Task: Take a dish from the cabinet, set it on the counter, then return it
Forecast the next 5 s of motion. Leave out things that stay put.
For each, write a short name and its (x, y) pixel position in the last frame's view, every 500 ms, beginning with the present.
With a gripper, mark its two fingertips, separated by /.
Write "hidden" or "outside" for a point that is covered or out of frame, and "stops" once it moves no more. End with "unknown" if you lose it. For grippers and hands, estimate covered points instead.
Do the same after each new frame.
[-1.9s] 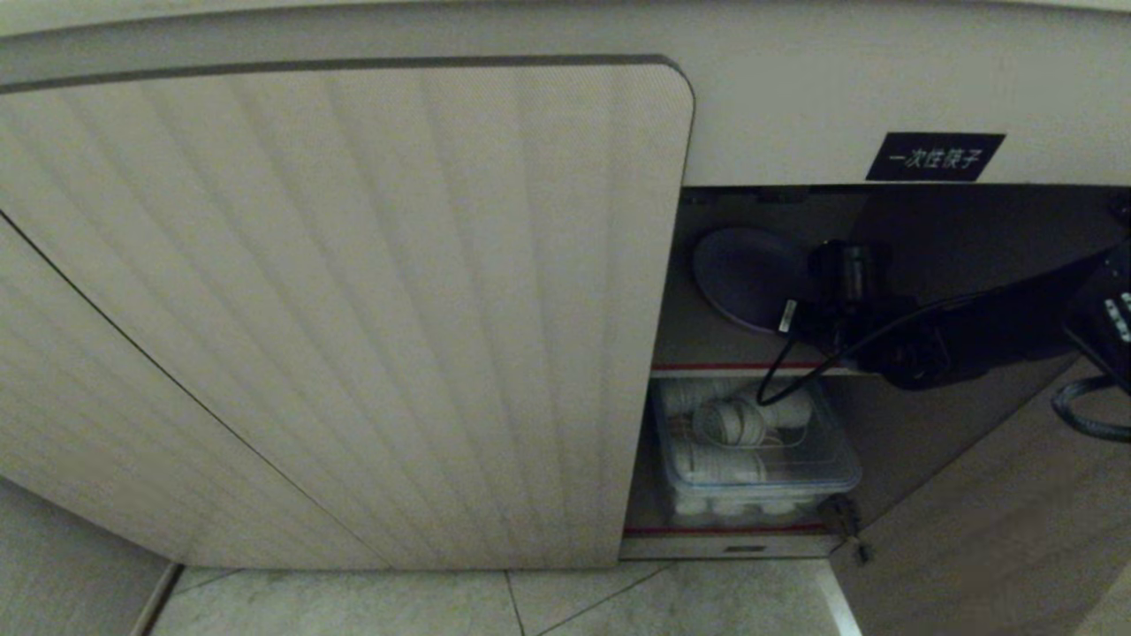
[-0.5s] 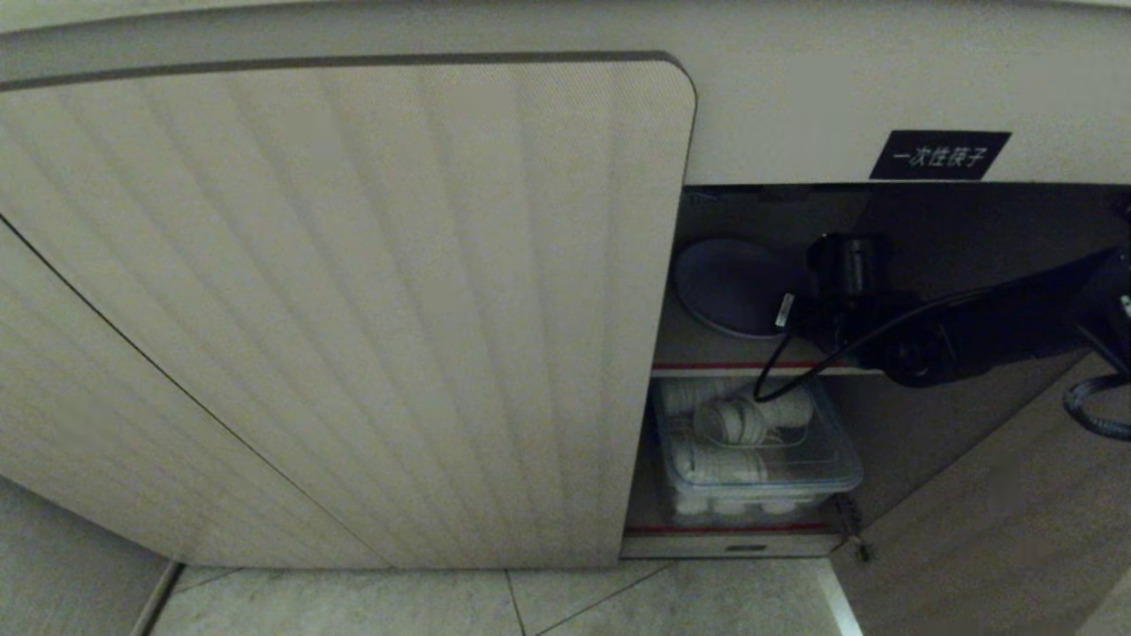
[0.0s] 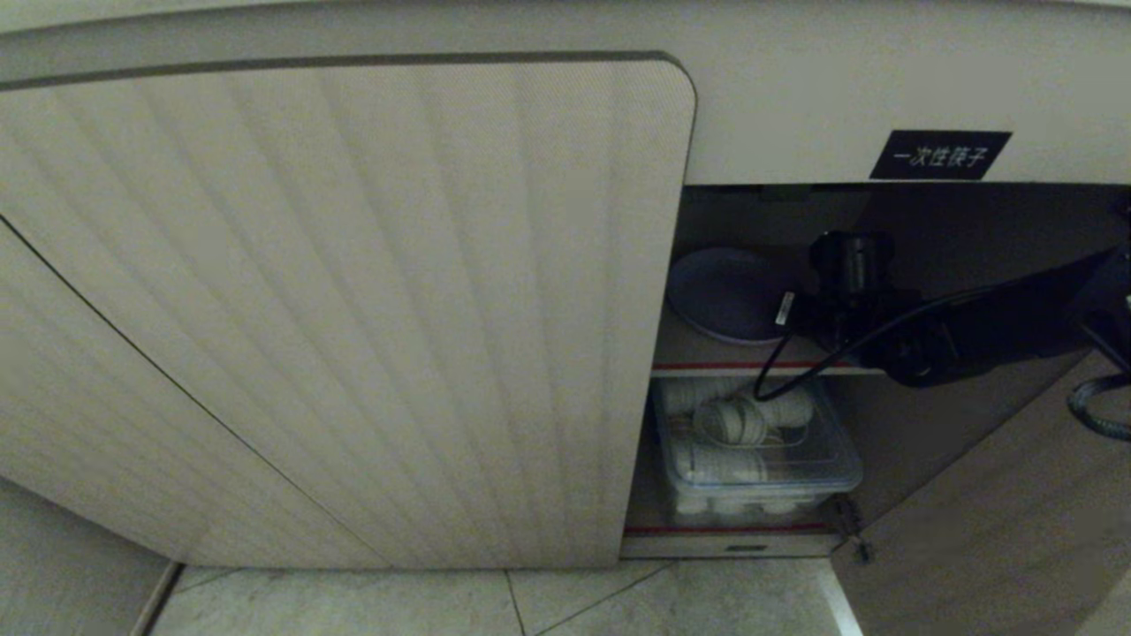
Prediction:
purple plate: (732, 295) (730, 300) (733, 307) (738, 317) (740, 329) (748, 340) (759, 350) (773, 370) (786, 396) (802, 420) (817, 450)
robot's right gripper: (799, 314)/(805, 316) (798, 311)/(804, 312) (804, 325)/(810, 326) (810, 341)/(817, 342) (813, 348)/(819, 349) (825, 346)/(831, 347) (841, 353)/(846, 354) (859, 369)/(864, 370) (870, 392)/(875, 393) (894, 411)/(900, 412) (919, 440)/(925, 441)

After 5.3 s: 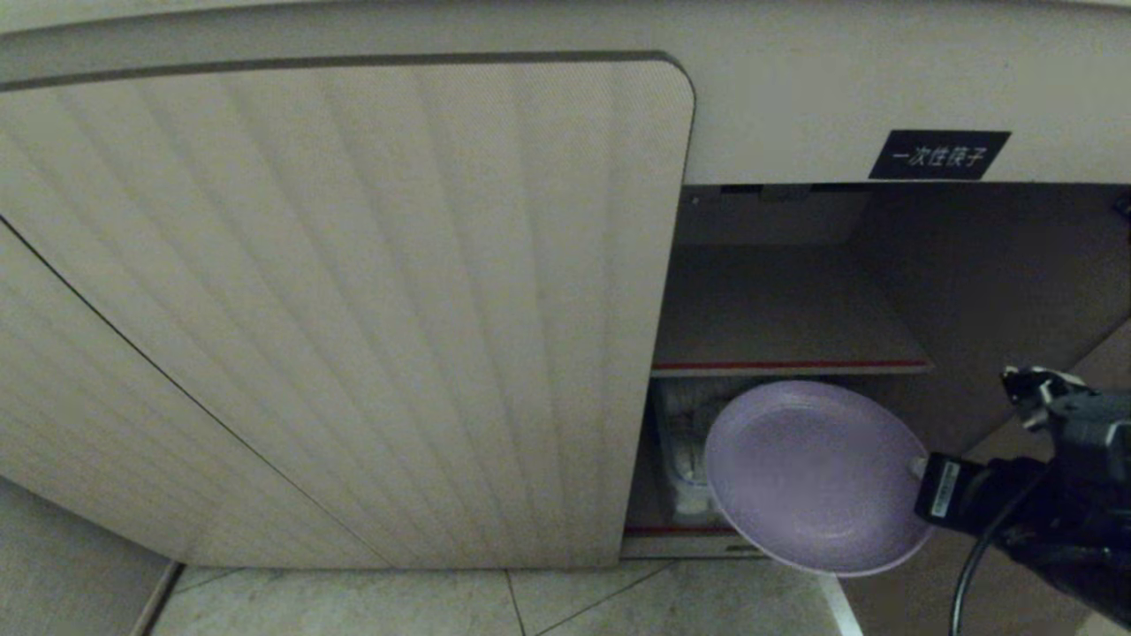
purple plate: (822, 479) (822, 498) (827, 518) (839, 540) (852, 562) (862, 577) (866, 602) (868, 614) (862, 602) (857, 592) (856, 588)
robot's right gripper: (919, 466)/(925, 468) (921, 493)/(927, 495) (927, 510)/(933, 511) (946, 532)/(952, 533) (952, 538)/(958, 538) (963, 547)/(969, 547) (969, 578)/(975, 579) (970, 597)/(976, 598) (966, 594)/(972, 595) (959, 575)/(965, 576) (961, 577)/(966, 578)

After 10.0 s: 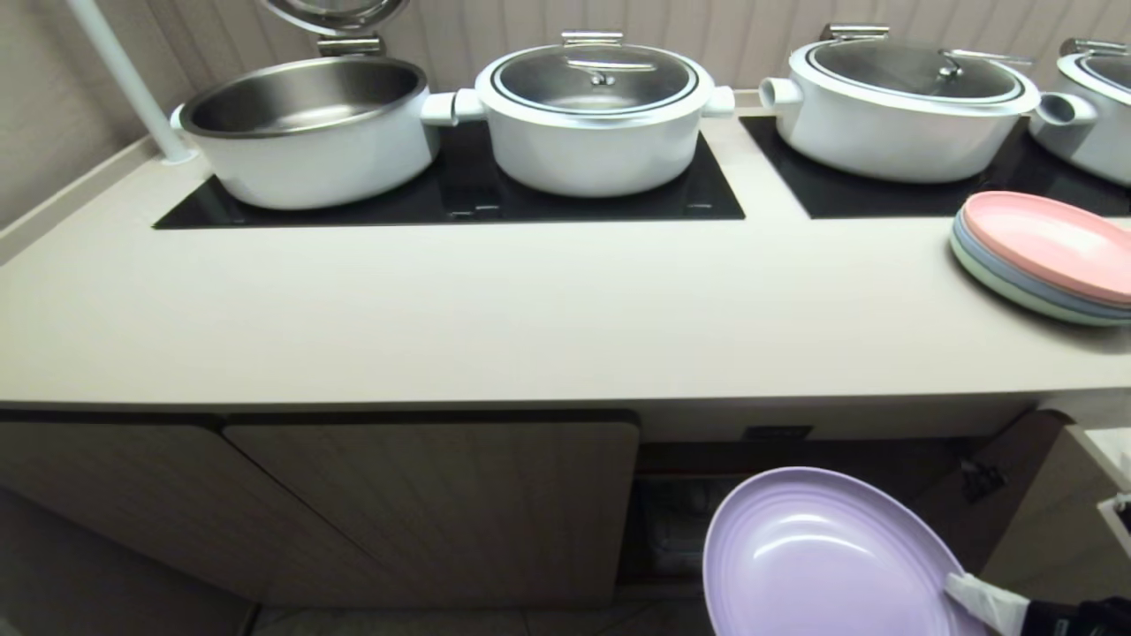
purple plate: (841, 592) (839, 592) (839, 592) (839, 590) (837, 592) (825, 578) (804, 546) (775, 490) (748, 421) (735, 386) (728, 363)
robot's right gripper: (953, 585)/(958, 585) (951, 586)/(957, 587) (951, 586)/(957, 587) (951, 584)/(957, 585) (950, 587)/(955, 588) (937, 571)/(942, 572) (908, 532)/(913, 533) (870, 482)/(875, 483) (830, 417)/(834, 418) (807, 380)/(811, 382) (797, 377)/(801, 379)

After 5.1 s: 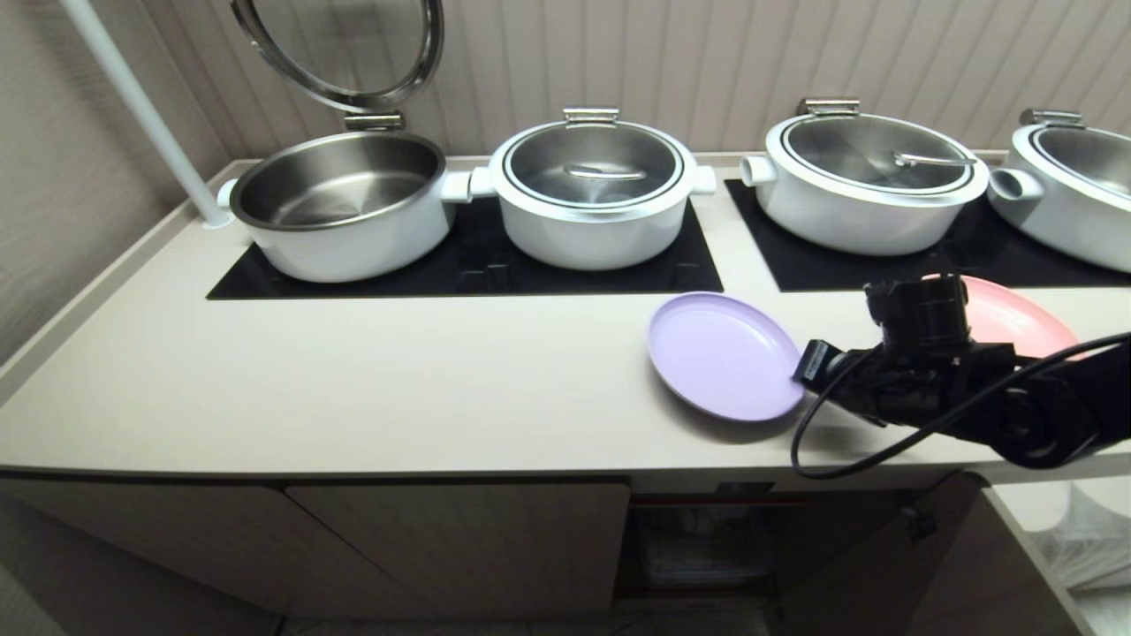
robot's right gripper: (797, 377)/(801, 379) (796, 368)/(799, 370) (793, 366)/(797, 368) (782, 361)/(807, 374) (770, 347)/(821, 371) (775, 341)/(841, 362) (790, 332)/(858, 345) (844, 337)/(850, 338) (893, 372)/(896, 372) (976, 455)/(980, 455) (1053, 513)/(1058, 513)

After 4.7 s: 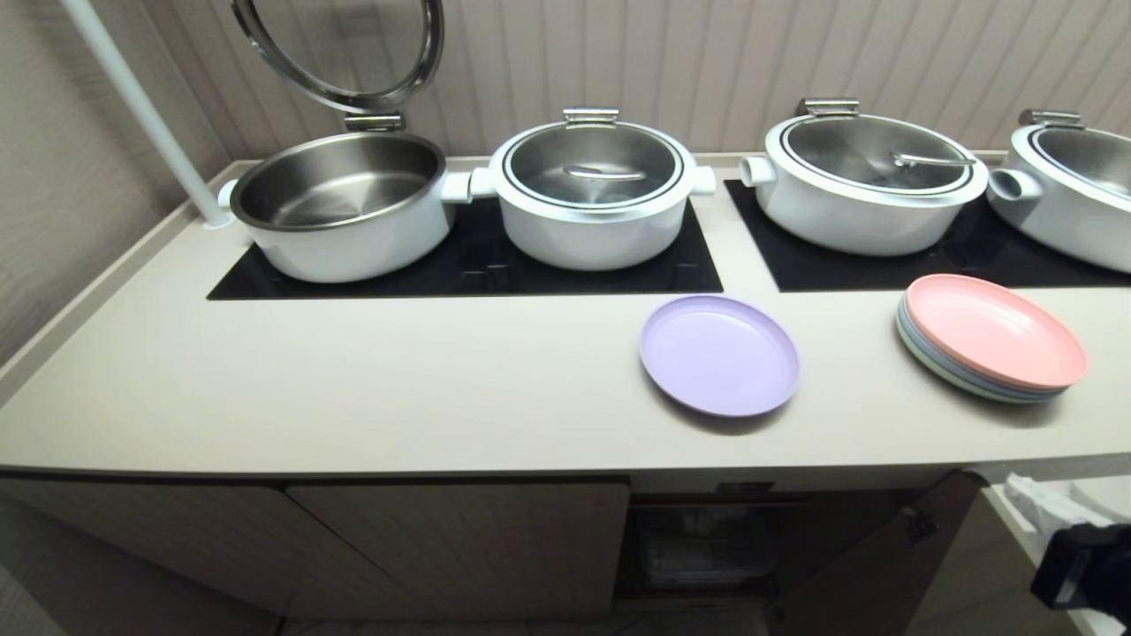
purple plate: (719, 355) (719, 355) (719, 355) (719, 355) (719, 355) (719, 355) (719, 355) (719, 355) (719, 355) (729, 355) (759, 355)
robot's right gripper: (1012, 489)/(1016, 489) (1096, 548)/(1101, 548) outside outside outside outside outside stops

